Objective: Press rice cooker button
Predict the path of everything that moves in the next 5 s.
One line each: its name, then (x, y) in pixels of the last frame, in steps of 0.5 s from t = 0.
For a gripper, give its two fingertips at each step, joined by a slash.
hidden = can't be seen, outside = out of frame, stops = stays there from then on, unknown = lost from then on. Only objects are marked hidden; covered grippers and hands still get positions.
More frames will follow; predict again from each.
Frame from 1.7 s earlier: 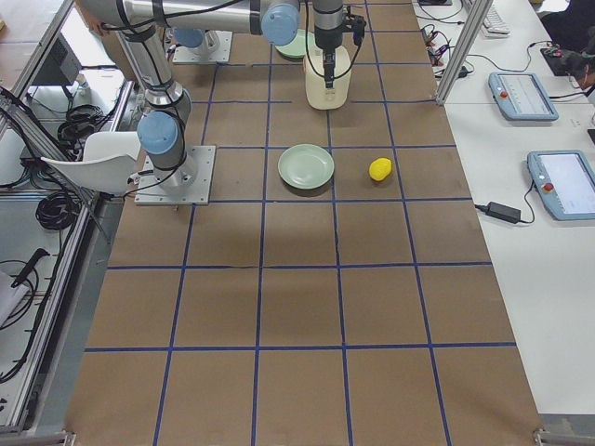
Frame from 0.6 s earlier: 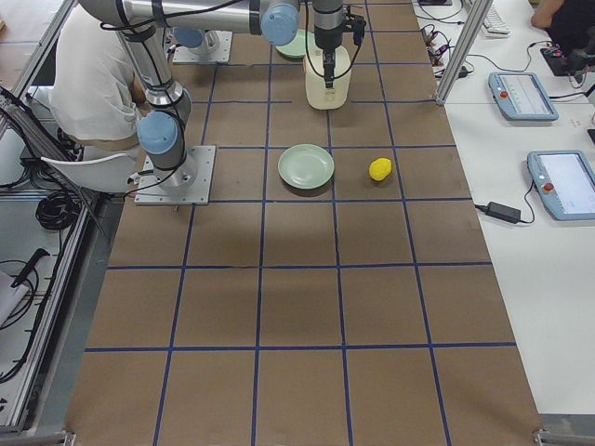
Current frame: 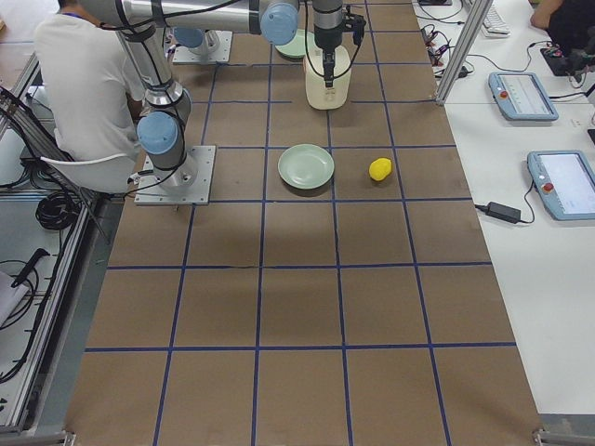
robot's right gripper: (330, 67)/(330, 86) (329, 67)/(329, 87) (325, 67)/(325, 85) (332, 65)/(332, 66) (339, 58)/(339, 58) (341, 62)/(341, 62) (344, 60)/(344, 60) (344, 60)/(344, 60) (340, 63)/(340, 63) (336, 66)/(336, 66) (334, 65)/(334, 66)

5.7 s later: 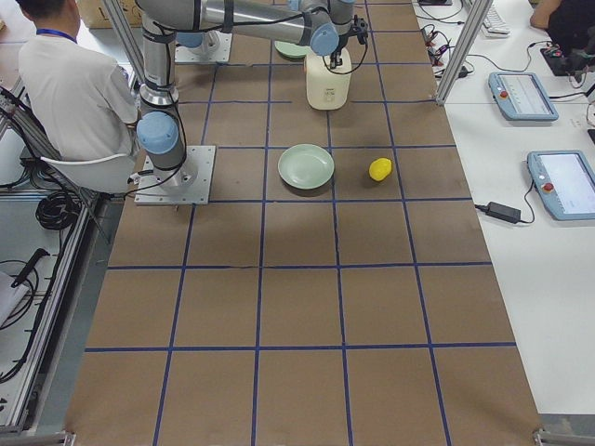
cream rice cooker lid: (328, 59) (328, 57) (328, 53) (328, 42) (327, 31) stops
robot's right gripper: (332, 68)/(332, 68) (334, 64)/(334, 64) (337, 49)/(337, 50) (349, 48)/(351, 60) (360, 58)/(361, 77) (347, 57)/(347, 76) (338, 59)/(337, 78) (332, 60)/(330, 79) (330, 61)/(329, 81) (327, 66)/(327, 84) (327, 66)/(327, 84)

